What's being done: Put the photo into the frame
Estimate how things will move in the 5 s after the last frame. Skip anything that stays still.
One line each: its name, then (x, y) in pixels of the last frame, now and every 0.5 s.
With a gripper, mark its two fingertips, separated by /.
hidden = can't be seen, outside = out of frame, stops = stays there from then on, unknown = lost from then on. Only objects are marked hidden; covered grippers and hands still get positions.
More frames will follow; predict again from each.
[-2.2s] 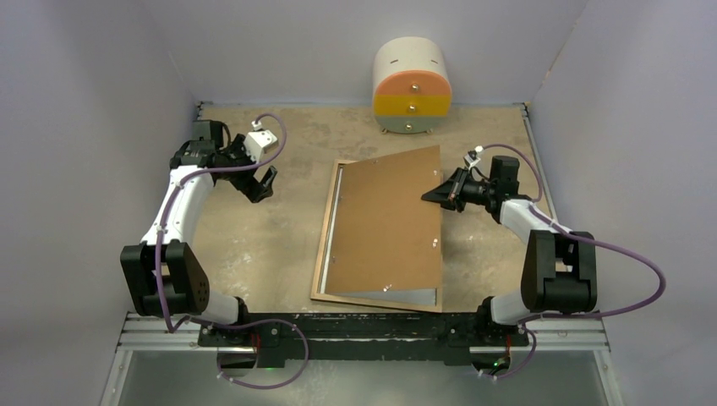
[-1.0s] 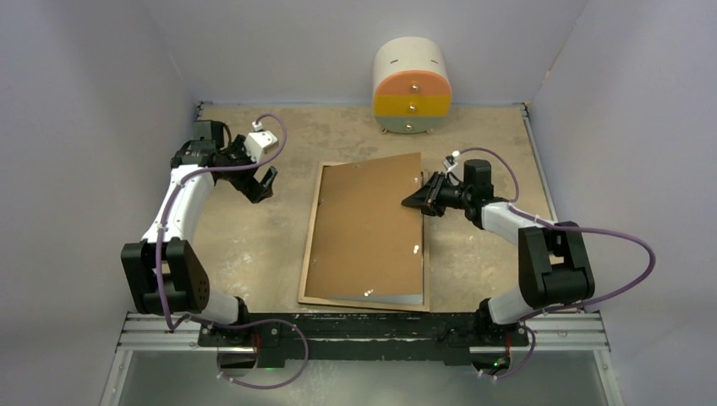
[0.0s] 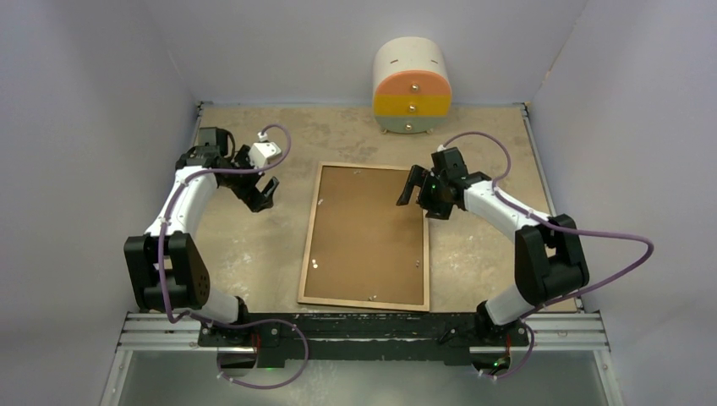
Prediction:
robot's left gripper: (254, 182)/(273, 204) (266, 190)/(283, 208) (301, 223)/(306, 228) (307, 229)/(310, 232) (309, 231)/(310, 232) (309, 231)/(310, 232) (309, 231)/(310, 232) (309, 231)/(309, 232) (310, 211)/(310, 212) (313, 212)/(314, 212) (315, 216)/(315, 216)
robot's right gripper: (399, 203)/(425, 214) (396, 180)/(420, 190) (331, 244)/(341, 242) (313, 262)/(324, 259) (305, 264)/(315, 260) (301, 269)/(312, 265) (301, 268)/(312, 264) (301, 265)/(310, 262) (313, 231)/(323, 229) (327, 199)/(336, 200) (321, 208)/(329, 209)

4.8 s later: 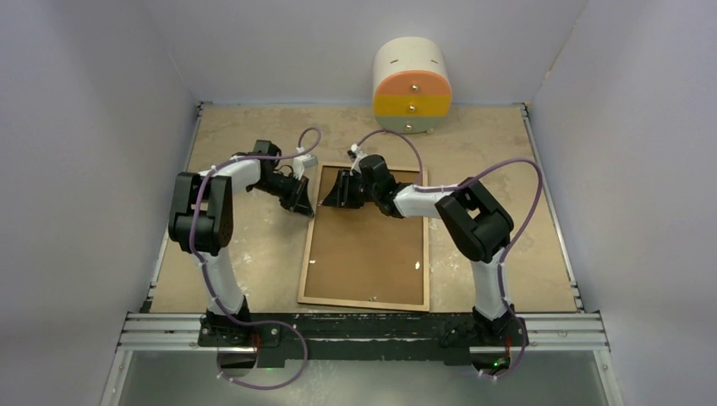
robot's left gripper: (314, 214)/(315, 214) (315, 216)/(315, 217) (315, 217)/(315, 217) (314, 217)/(315, 218) (314, 218)/(314, 218) (297, 208)/(304, 215) (305, 219)/(311, 225) stops
robot's right gripper: (324, 203)/(331, 203) (319, 209)/(326, 209) (316, 205)/(321, 206) (314, 203)/(319, 204) (314, 200)/(318, 201) (309, 192)/(319, 194) (344, 168)/(354, 171) (349, 172)/(358, 175) stops

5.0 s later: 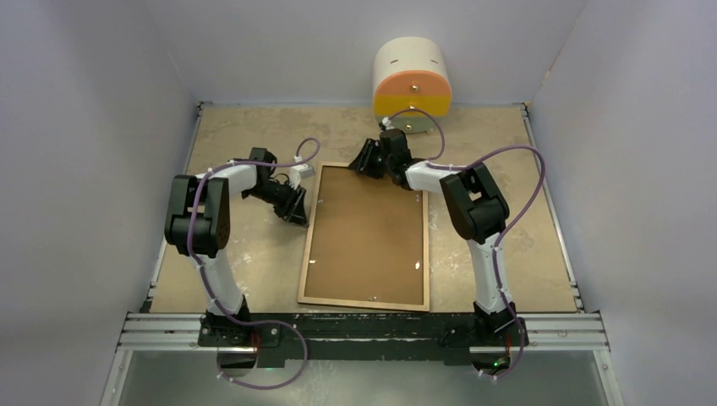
wooden picture frame: (367, 234) (367, 234) (367, 234) (355, 224) (344, 223) (334, 227) (335, 226) (340, 224) (341, 218) (341, 212) (341, 212)
brown backing board: (367, 234) (367, 234) (367, 234) (355, 224) (344, 223) (334, 227) (335, 226) (340, 224) (341, 218) (341, 212) (341, 212)
robot's left gripper: (305, 221)/(309, 225) (304, 222)/(309, 226) (293, 224)/(298, 234) (292, 229)/(297, 241) (283, 250)/(289, 268) (234, 174)/(248, 190) (240, 203)/(253, 216) (255, 227)/(262, 245) (266, 257)/(270, 273) (294, 261)/(296, 283) (258, 185)/(269, 205)
robot's right gripper: (350, 167)/(357, 170) (370, 169)/(387, 174) (413, 187)/(439, 200) (364, 161)/(389, 170) (305, 157)/(329, 158) (363, 149)/(392, 154) (394, 241)/(418, 254) (392, 195)/(415, 208) (370, 162)/(392, 172) (346, 150)/(371, 155) (374, 174)/(402, 178)

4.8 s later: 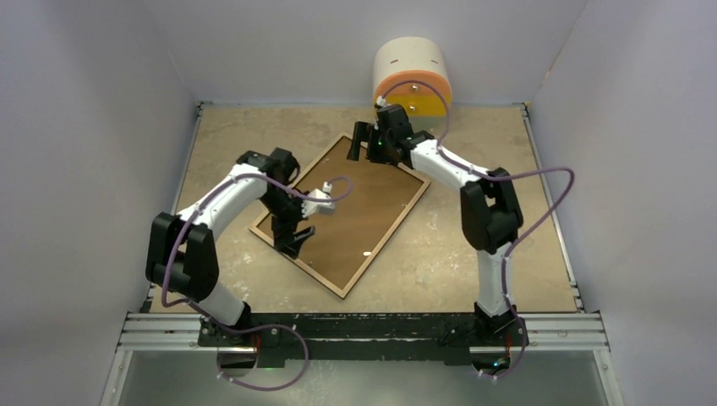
wooden picture frame: (341, 212) (341, 213) (351, 216) (363, 221) stops
brown backing board: (341, 212) (341, 213) (351, 216) (363, 221) stops
robot's left gripper: (296, 232)/(297, 257) (249, 184)/(261, 197) (267, 217)/(271, 224) (286, 230)/(290, 239) (297, 234)/(298, 237) stops
robot's right gripper: (350, 156)/(377, 159) (384, 210)/(410, 217) (384, 223)/(408, 232) (371, 211)/(390, 218) (312, 236)/(328, 240) (301, 236)/(315, 240) (297, 233)/(310, 237) (296, 232)/(308, 236) (297, 233)/(307, 237) (301, 235)/(313, 239) (295, 233)/(307, 237)

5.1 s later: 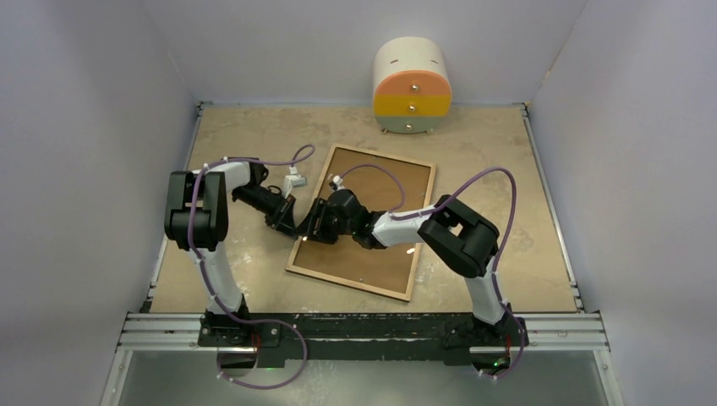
robot's left gripper: (298, 236)/(299, 236) (298, 236)/(298, 236) (298, 236)/(298, 237) (298, 236)/(298, 237) (295, 228)/(298, 232) (307, 205)/(311, 209) stops
robot's right gripper: (295, 233)/(307, 237) (295, 233)/(307, 238) (293, 237)/(306, 242) (295, 234)/(305, 237) (303, 223)/(316, 229) (324, 178)/(337, 185) (322, 173)/(334, 179) (320, 169)/(332, 175) (319, 170)/(329, 175) (349, 154)/(362, 161) (372, 154)/(383, 161)

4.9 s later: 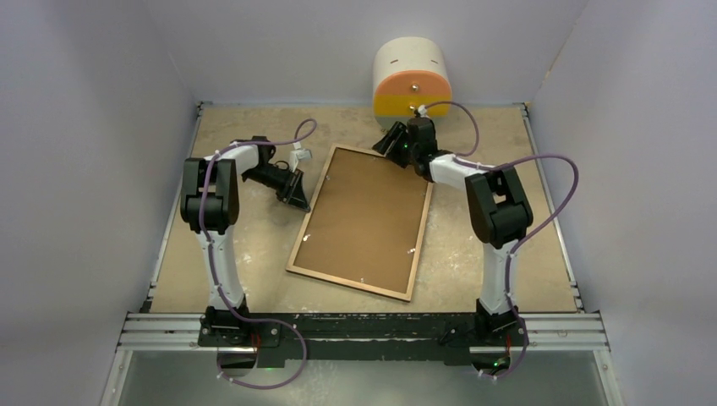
robot's left gripper: (310, 208)/(311, 209) (310, 208)/(311, 209) (310, 208)/(311, 209) (310, 210)/(310, 211) (301, 225)/(301, 226) (306, 243)/(307, 243) (315, 254)/(315, 255) (247, 193)/(252, 198) (225, 207)/(231, 210) (227, 211)/(233, 215) (228, 214)/(234, 218)
robot's right gripper: (374, 148)/(386, 155) (370, 154)/(380, 160) (367, 151)/(376, 157) (369, 152)/(380, 160) (396, 162)/(418, 175) (410, 196)/(435, 209) (402, 185)/(428, 197) (317, 198)/(346, 195) (307, 224)/(326, 218) (315, 222)/(319, 221) (305, 224)/(306, 224)

